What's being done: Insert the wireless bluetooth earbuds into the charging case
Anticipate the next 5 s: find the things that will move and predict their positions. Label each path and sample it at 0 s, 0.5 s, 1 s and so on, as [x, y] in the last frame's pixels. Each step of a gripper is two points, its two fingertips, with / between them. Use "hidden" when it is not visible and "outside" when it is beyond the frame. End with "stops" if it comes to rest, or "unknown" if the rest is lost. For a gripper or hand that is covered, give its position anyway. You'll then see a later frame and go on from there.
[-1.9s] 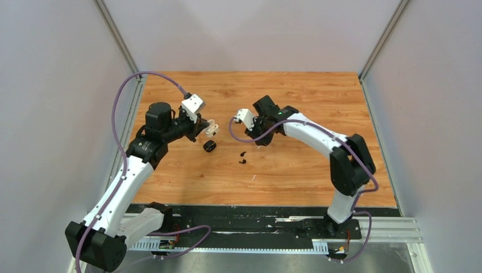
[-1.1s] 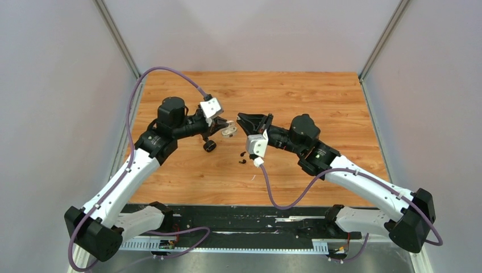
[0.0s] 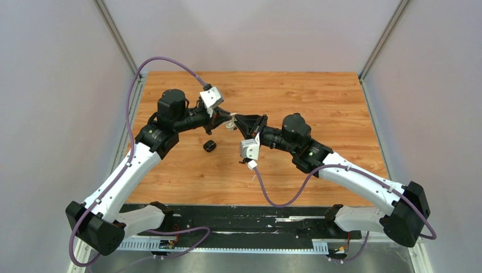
white earbud: [234, 120] [234, 120] [234, 120] [234, 120] [234, 121] [234, 121] [234, 120] [234, 120] [235, 125] [238, 129] [238, 125]
robot's right gripper: [234, 121]/[234, 118] [235, 120]/[235, 117] [236, 119]/[236, 117] [237, 120]/[236, 117] [236, 121]/[236, 119] [236, 122]/[236, 120] [237, 124]/[235, 118] [234, 123]/[235, 105] [248, 130]/[252, 114] [244, 140]/[244, 126] [239, 134]/[238, 122]

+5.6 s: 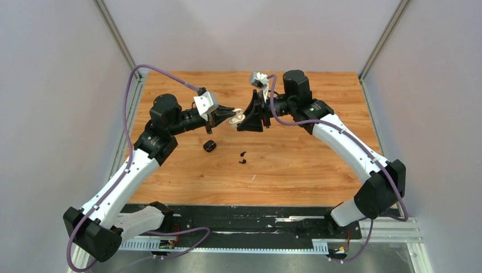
white charging case: [237, 117] [237, 116] [237, 115] [237, 116] [243, 120] [272, 140] [281, 153] stops
robot's left gripper: [236, 112]/[236, 112] [233, 108]/[236, 113] [232, 97]/[238, 120] [237, 110]/[241, 130] [235, 110]/[239, 131] [213, 115]/[226, 131] [210, 130]/[224, 145] [201, 128]/[216, 139] [199, 139]/[215, 141] [204, 145]/[219, 146] [215, 151]/[228, 153]
robot's right gripper: [237, 128]/[237, 123] [238, 127]/[238, 123] [239, 125]/[239, 122] [239, 125]/[239, 121] [240, 123]/[241, 120] [271, 145]/[273, 146] [280, 157]/[282, 158] [285, 145]/[298, 152] [299, 131]/[312, 137] [294, 132]/[304, 137] [293, 131]/[304, 136]

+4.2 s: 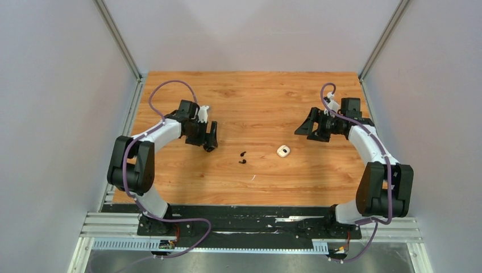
black charging case: [209, 146] hidden hidden hidden [218, 145] [218, 145] [218, 145] [218, 145] [218, 145] [229, 119] [238, 108]
robot's left gripper: [201, 144]/[217, 146] [207, 146]/[221, 146] [220, 153]/[234, 156] [218, 124]/[226, 139] [212, 135]/[213, 152] [191, 133]/[206, 138] [188, 141]/[201, 139] [188, 140]/[200, 137] [188, 140]/[200, 137] [202, 130]/[211, 128] [238, 121]/[239, 130]
robot's right gripper: [295, 132]/[306, 137] [293, 132]/[304, 136] [293, 131]/[303, 136] [292, 129]/[302, 133] [273, 135]/[281, 129] [230, 146]/[231, 130] [223, 148]/[223, 133] [220, 151]/[219, 138] [221, 151]/[221, 143] [231, 128]/[232, 118] [244, 117]/[246, 106]

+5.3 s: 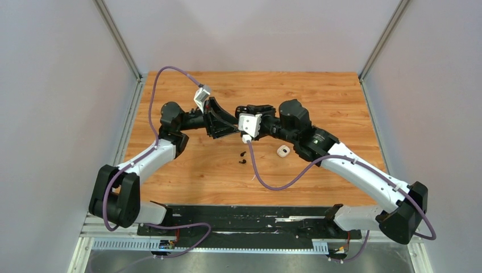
black charging case: [241, 112] [239, 117] [239, 119] [239, 120] [240, 123] [239, 130] [239, 134] [240, 135] [240, 132] [239, 128] [240, 127]
robot's left gripper: [240, 121]/[240, 129] [240, 122]/[240, 128] [240, 122]/[240, 126] [241, 122]/[241, 126] [242, 124]/[242, 127] [240, 131]/[240, 136] [239, 139]/[238, 144] [240, 136]/[240, 141] [241, 134]/[240, 139] stops
robot's right gripper: [245, 120]/[247, 109] [243, 127]/[244, 116] [242, 128]/[243, 117] [241, 128]/[242, 117] [244, 133]/[246, 114] [243, 145]/[246, 127] [245, 136]/[249, 125] [246, 139]/[247, 124] [242, 137]/[244, 126] [244, 130]/[246, 122] [246, 125]/[247, 120]

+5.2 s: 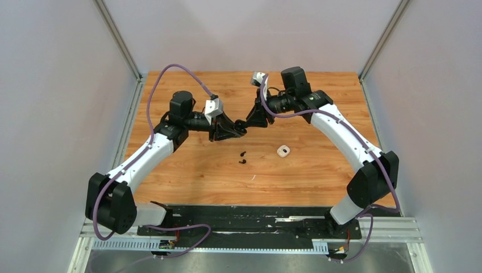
black charging case: [240, 127] [242, 125] [242, 125] [242, 124] [242, 125] [237, 135] stops
robot's left gripper: [241, 131]/[241, 136] [243, 129]/[243, 133] [243, 128]/[243, 133] [243, 127]/[243, 132] [235, 126]/[240, 137] [233, 116]/[238, 124] [233, 125]/[238, 131] [236, 128]/[239, 132] stops
robot's right gripper: [246, 124]/[247, 119] [246, 122]/[247, 118] [246, 123]/[247, 120] [246, 123]/[246, 122] [247, 120]/[247, 119] [241, 131]/[241, 130] stops

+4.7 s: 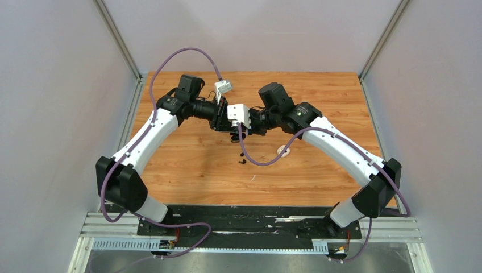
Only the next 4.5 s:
black charging case: [237, 135] [237, 135] [236, 135] [230, 134] [217, 131] [215, 133] stops
robot's left gripper: [238, 129]/[240, 131] [239, 130]/[240, 132] [239, 130]/[240, 132] [232, 128]/[234, 130] [217, 126]/[219, 128] [213, 127]/[215, 129] stops
robot's right gripper: [241, 130]/[241, 129] [241, 130]/[241, 128] [242, 130]/[242, 125] [258, 135]/[261, 123] [255, 158]/[256, 152] [248, 154]/[249, 148] [248, 154]/[247, 148] [246, 158]/[246, 151] [244, 155]/[250, 151] [242, 163]/[248, 161]

